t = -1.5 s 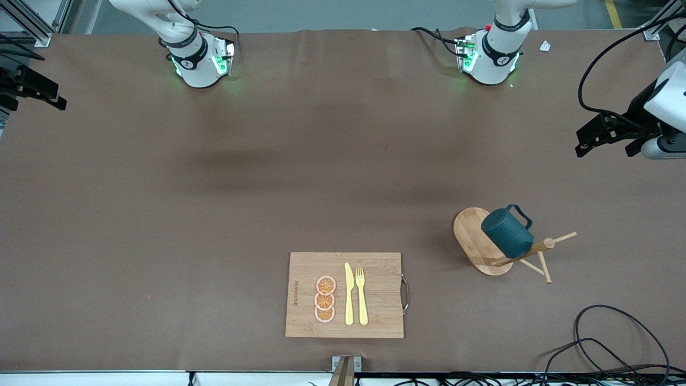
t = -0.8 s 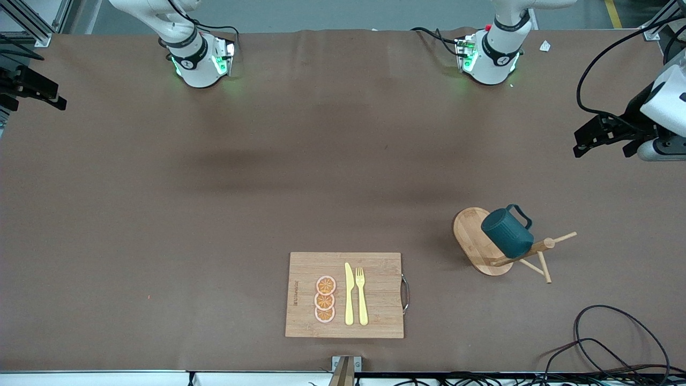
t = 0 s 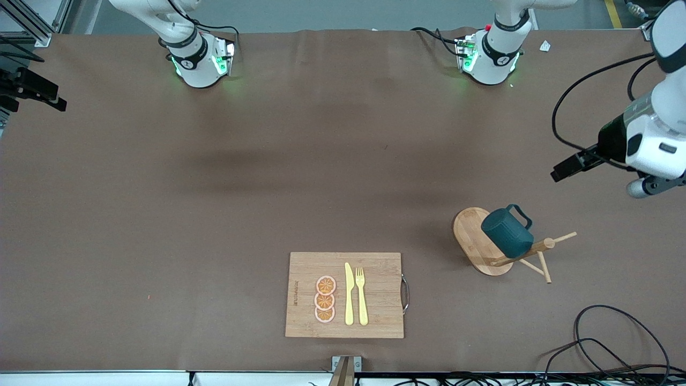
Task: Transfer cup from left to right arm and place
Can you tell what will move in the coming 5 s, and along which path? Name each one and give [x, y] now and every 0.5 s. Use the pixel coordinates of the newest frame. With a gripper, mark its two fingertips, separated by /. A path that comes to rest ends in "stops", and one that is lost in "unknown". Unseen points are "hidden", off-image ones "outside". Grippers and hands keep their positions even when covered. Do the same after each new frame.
dark teal cup: [507, 232] [507, 232] [507, 232] [507, 232] [505, 233] [504, 233] [505, 231] [487, 218] [468, 202] [434, 192] [395, 186]
robot's left gripper: [556, 177]/[591, 162] [527, 211]/[549, 188] [514, 235]/[534, 210] [506, 247]/[521, 220] [503, 248]/[516, 224] [503, 249]/[515, 226] [505, 248]/[516, 224] [486, 236]/[497, 211] [470, 221]/[481, 195] [434, 205]/[452, 182] [375, 188]/[401, 173]
robot's right gripper: [19, 108]/[64, 107] [19, 108]/[64, 107] [19, 108]/[63, 107] [18, 108]/[63, 107] [17, 109]/[62, 108] [11, 111]/[57, 111] [12, 111]/[58, 111] [14, 112]/[60, 112] [14, 112]/[61, 112] [14, 112]/[60, 112] [23, 124]/[67, 125]

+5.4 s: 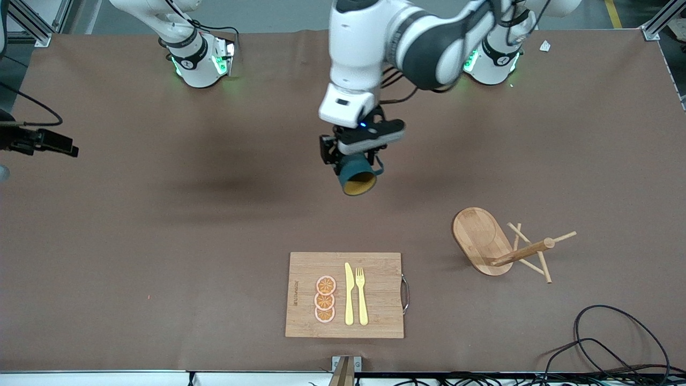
dark teal cup: [358, 175] [322, 164] [300, 166] [299, 176] [302, 180] [302, 177] stops
robot's left gripper: [339, 173]/[369, 164] [300, 157]/[329, 154] [284, 162]/[311, 162] [287, 174]/[311, 176] [289, 175]/[312, 177] [290, 173]/[313, 175] [291, 169]/[317, 171] [299, 164]/[325, 163] [297, 154]/[324, 148] [296, 146]/[325, 140] [324, 152]/[358, 146]
robot's right gripper: [34, 150]/[75, 151] [44, 193]/[82, 196] [72, 221]/[106, 224] [88, 219]/[120, 228] [124, 213]/[153, 229] [160, 207]/[185, 228] [184, 198]/[206, 222] [202, 189]/[221, 215] [232, 181]/[246, 209] [243, 174]/[255, 202] [252, 167]/[261, 194]

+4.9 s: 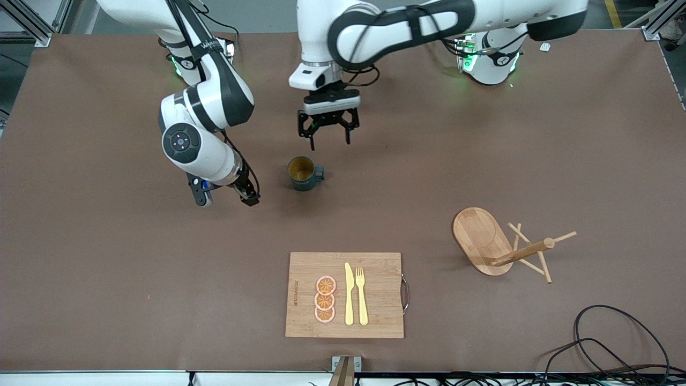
dark teal cup: [304, 174] [304, 174] [304, 174] [304, 174] [304, 174] [302, 178] [285, 188] [238, 191] [176, 192] [153, 195] [140, 199]
robot's left gripper: [315, 149]/[348, 143] [365, 168]/[402, 165] [396, 177]/[437, 177] [442, 185]/[485, 192] [469, 191]/[512, 200] [530, 184]/[575, 197] [564, 159]/[612, 170] [576, 138]/[624, 146] [581, 141]/[629, 147] [563, 138]/[611, 145] [564, 139]/[613, 145]
robot's right gripper: [247, 168]/[257, 196] [277, 158]/[284, 186] [290, 149]/[297, 175] [293, 145]/[299, 169] [294, 155]/[297, 167] [296, 163]/[296, 164] [275, 177]/[276, 178] [221, 188]/[223, 188] [155, 197]/[157, 197] [124, 204]/[125, 202] [129, 210]/[129, 208]

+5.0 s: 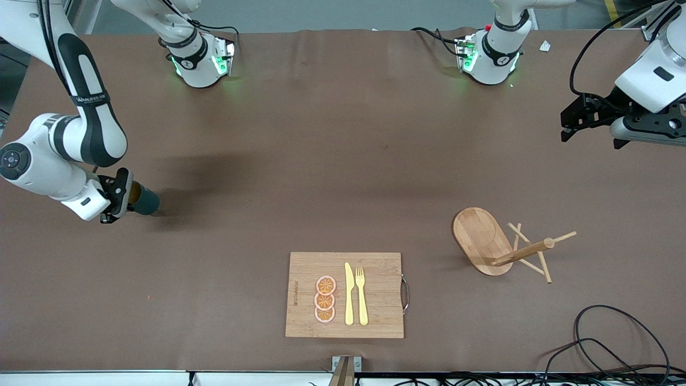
dark teal cup: [139, 198] [143, 205] [147, 211] stops
robot's left gripper: [564, 139]/[613, 145] [574, 140]/[622, 146] [575, 143]/[623, 147] [585, 153]/[634, 156] [590, 147]/[636, 149] [589, 140]/[635, 142] [590, 139]/[636, 141] [591, 144]/[638, 145] stops
robot's right gripper: [129, 209]/[129, 207] [137, 214]/[137, 213] [143, 220]/[143, 218] [143, 220]/[143, 218] [145, 226]/[141, 213] [126, 224]/[126, 194] [102, 215]/[119, 185] [77, 203]/[106, 179] [55, 183]/[93, 169] [45, 161]/[86, 159] [29, 139]/[73, 139]

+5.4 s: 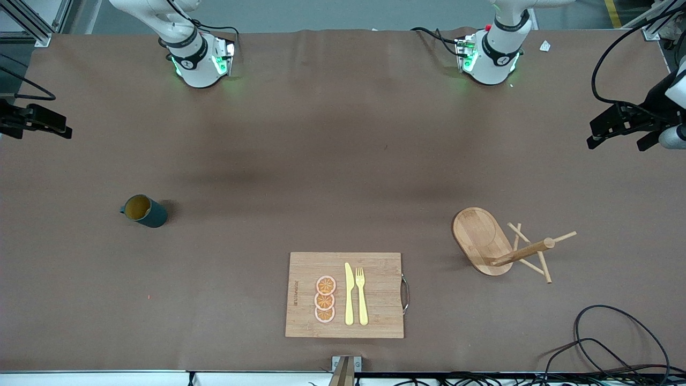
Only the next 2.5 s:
robot's right gripper: [24, 134]/[70, 134] [43, 140]/[86, 139] [25, 123]/[71, 122] [11, 113]/[58, 114] stops

